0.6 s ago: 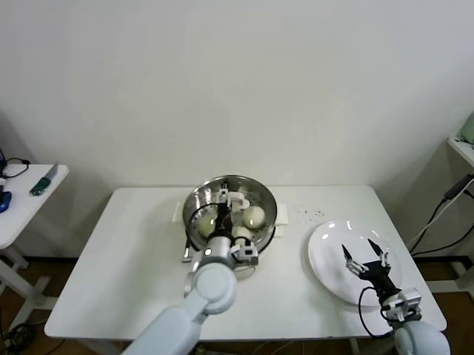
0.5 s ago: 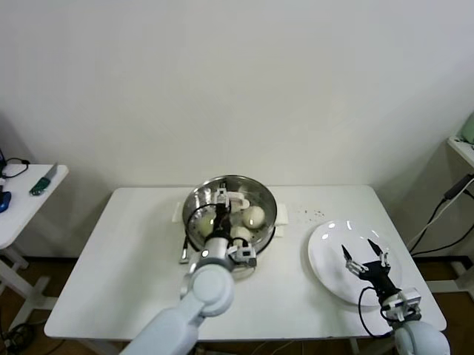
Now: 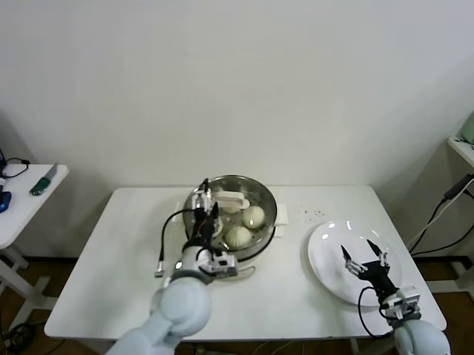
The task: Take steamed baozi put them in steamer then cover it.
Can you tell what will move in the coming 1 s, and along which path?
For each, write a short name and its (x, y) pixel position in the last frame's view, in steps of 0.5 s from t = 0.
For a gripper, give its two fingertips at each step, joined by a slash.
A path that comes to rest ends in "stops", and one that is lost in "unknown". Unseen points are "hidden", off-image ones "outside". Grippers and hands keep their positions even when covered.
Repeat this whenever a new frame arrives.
robot's left gripper: (208, 177)/(218, 201) (149, 190)/(175, 208) (121, 223)/(155, 228)

